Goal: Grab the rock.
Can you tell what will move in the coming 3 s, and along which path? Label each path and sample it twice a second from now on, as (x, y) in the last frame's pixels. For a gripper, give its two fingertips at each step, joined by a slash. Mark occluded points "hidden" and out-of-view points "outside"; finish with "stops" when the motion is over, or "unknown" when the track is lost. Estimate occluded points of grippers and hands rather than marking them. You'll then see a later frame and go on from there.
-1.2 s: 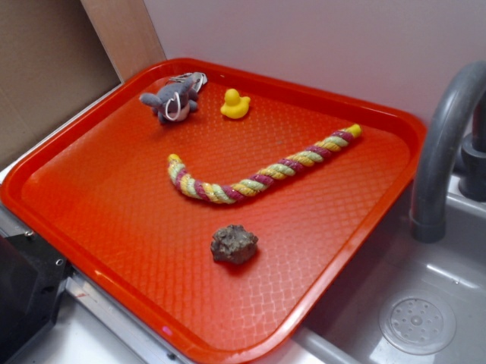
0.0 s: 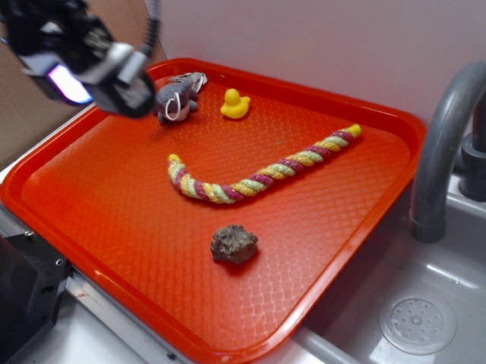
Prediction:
rough gray-brown rock: (234, 244) (234, 244) (235, 246) (235, 250) (234, 256) (209, 206) (161, 74)
robot's right gripper: (97, 95)/(142, 102) (184, 153)/(236, 169) (220, 205)/(268, 226) (234, 239)/(278, 264) (234, 244)/(268, 266) (208, 201)/(245, 221) (158, 74)/(197, 75)

